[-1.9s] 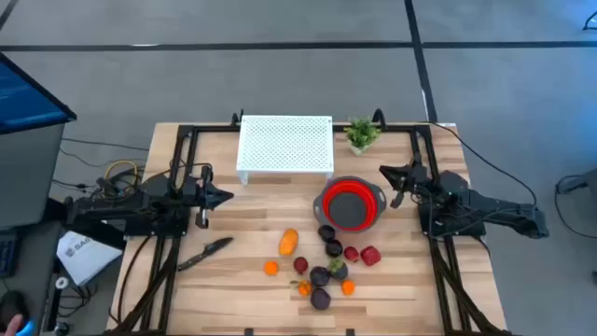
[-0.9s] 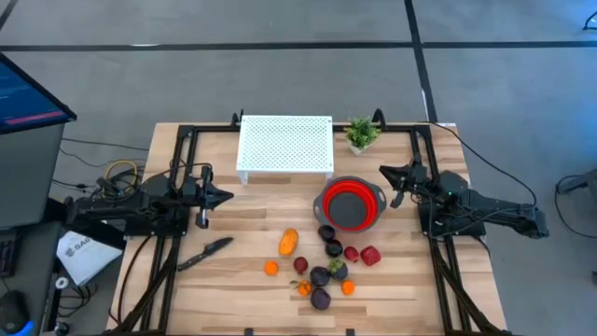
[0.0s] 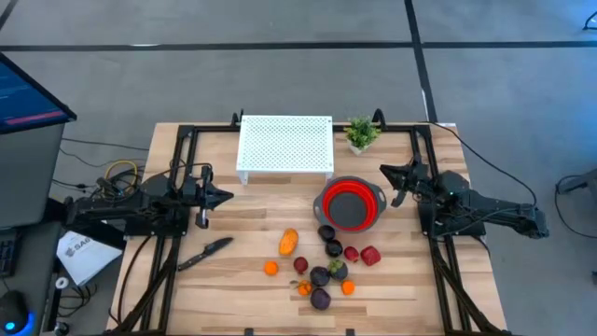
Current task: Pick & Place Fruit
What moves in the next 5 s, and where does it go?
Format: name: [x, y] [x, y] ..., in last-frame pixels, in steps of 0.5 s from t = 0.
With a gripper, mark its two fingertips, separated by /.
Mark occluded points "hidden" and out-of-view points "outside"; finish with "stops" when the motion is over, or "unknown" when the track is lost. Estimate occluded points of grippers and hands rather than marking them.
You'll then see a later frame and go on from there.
red and gray colander: [349, 204] [349, 204] [349, 204] [352, 208] [355, 212] [358, 217] [334, 192] [303, 159] [284, 137] stops
robot's right gripper: [381, 166]/[381, 165] [381, 170]/[381, 169] [366, 176]/[370, 172] [355, 178]/[360, 169] [351, 185]/[351, 181] [362, 191]/[362, 190] [341, 174]/[341, 174] [306, 129]/[307, 128] [302, 119]/[303, 118] [302, 117]/[304, 116] [297, 118]/[299, 116]

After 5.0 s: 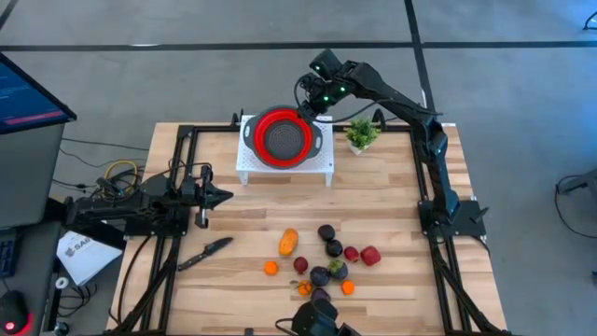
robot's left gripper: [233, 195]/[233, 195] [233, 195]/[233, 195] [233, 195]/[233, 195] [233, 195]/[233, 195] [233, 195]/[233, 195] [233, 194]/[232, 195] [237, 194]/[237, 195] [275, 231]/[275, 232] [287, 238]/[287, 254] [293, 229]/[300, 244] [287, 230]/[297, 243]
robot's right gripper: [297, 118]/[299, 116] [292, 124]/[297, 118] [298, 108]/[304, 98] [332, 120]/[334, 115] [335, 198]/[335, 194] [310, 228]/[310, 224] [314, 207]/[317, 203] [317, 217]/[319, 214] [319, 231]/[321, 226] [320, 236]/[322, 232] [321, 237]/[322, 233]

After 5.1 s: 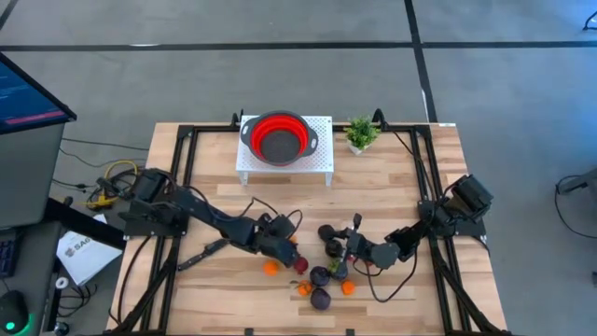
oblong orange mango: [288, 242] hidden [285, 241] [294, 172] [284, 128] [284, 134] [284, 134] [284, 139] stops
robot's left gripper: [287, 231]/[297, 243] [286, 239]/[291, 251] [294, 232]/[296, 245] [308, 155]/[311, 169] [294, 121]/[297, 134] [293, 126]/[296, 139] [292, 123]/[296, 138] [288, 112]/[294, 129] [280, 175]/[279, 196] [268, 256]/[265, 273] [273, 253]/[270, 274]
robot's right gripper: [321, 237]/[322, 233] [321, 237]/[322, 233] [321, 238]/[322, 233] [318, 229]/[320, 225] [319, 201]/[322, 198] [321, 191]/[324, 187] [327, 182]/[330, 178] [332, 178]/[336, 175] [336, 202]/[339, 198] [331, 226]/[334, 222] [321, 207]/[324, 203]

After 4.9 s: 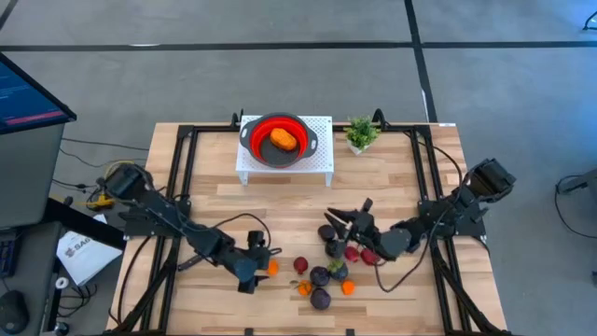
small round orange: [271, 268] [271, 267] [271, 265] [271, 264] [271, 261] [277, 233] [280, 189] [279, 148] hidden hidden [266, 147]
robot's left gripper: [272, 254]/[269, 276] [277, 257]/[274, 273] [276, 259]/[274, 273] [271, 256]/[269, 271] [273, 255]/[272, 270] [279, 251]/[279, 262] [282, 175]/[285, 184] [273, 136]/[281, 142] [263, 139]/[271, 144] [262, 138]/[273, 144] [263, 125]/[274, 131]
robot's right gripper: [324, 212]/[327, 209] [318, 198]/[321, 194] [316, 194]/[319, 191] [317, 193]/[321, 190] [323, 184]/[327, 181] [326, 185]/[330, 182] [299, 214]/[300, 212] [315, 202]/[315, 200] [319, 181]/[320, 179] stops

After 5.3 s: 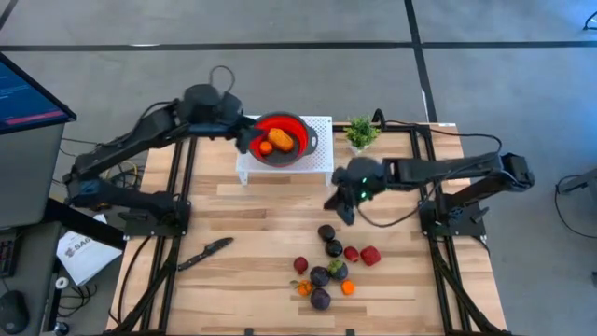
dark avocado: [326, 232] [326, 232] [326, 232] hidden hidden hidden [277, 222] [276, 186] [272, 151] stops
robot's left gripper: [257, 123]/[264, 132] [236, 142]/[239, 151] [234, 166]/[235, 176] [236, 168]/[237, 178] [237, 174]/[238, 183] [237, 174]/[239, 183] [237, 174]/[239, 182] [237, 170]/[239, 179] [237, 169]/[240, 178] [238, 168]/[240, 177] [243, 161]/[245, 169]
robot's right gripper: [323, 210]/[324, 207] [321, 243]/[333, 236] [313, 243]/[326, 233] [298, 237]/[307, 224] [290, 236]/[291, 219] [281, 241]/[281, 224] [276, 234]/[276, 221] [278, 190]/[283, 180] [269, 158]/[277, 151] [273, 157]/[281, 150] [281, 149]/[291, 139]

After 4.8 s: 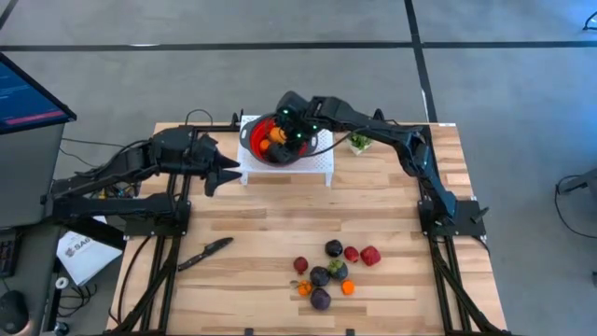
large red apple: [370, 256] [370, 256] [370, 256] [370, 256] [370, 256] [362, 248] [326, 223] [293, 193] [292, 181] stops
robot's left gripper: [240, 165]/[242, 174] [246, 161]/[249, 169] [250, 162]/[254, 170] [257, 166]/[261, 174] [259, 167]/[262, 176] [260, 165]/[263, 174] [270, 172]/[269, 186] [283, 177]/[285, 190] [293, 170]/[298, 184] stops
robot's right gripper: [274, 156]/[284, 148] [299, 155]/[304, 138] [348, 244]/[353, 229] [366, 265]/[380, 251] [362, 267]/[377, 249] [364, 265]/[371, 250] [321, 233]/[324, 225] [286, 203]/[286, 190] [285, 193]/[287, 176] [286, 193]/[288, 176] [289, 197]/[292, 176]

